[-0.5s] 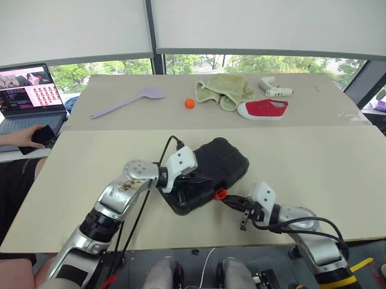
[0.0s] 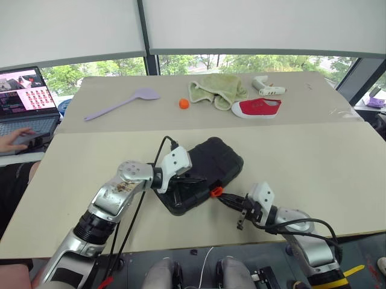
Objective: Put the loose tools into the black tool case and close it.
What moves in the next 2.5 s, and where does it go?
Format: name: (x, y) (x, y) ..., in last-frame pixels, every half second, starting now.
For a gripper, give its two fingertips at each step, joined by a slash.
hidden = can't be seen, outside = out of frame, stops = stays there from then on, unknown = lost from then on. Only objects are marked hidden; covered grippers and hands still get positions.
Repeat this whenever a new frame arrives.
left gripper: (206, 178)/(206, 179) (205, 178)/(205, 179) (202, 177)/(202, 179) (201, 178)/(201, 180) (149, 179)/(159, 191) (95, 186)/(115, 204)
right gripper: (216, 196)/(217, 194) (215, 196)/(216, 194) (214, 193)/(215, 191) (215, 187)/(216, 185) (246, 190)/(252, 176) (275, 192)/(286, 167)

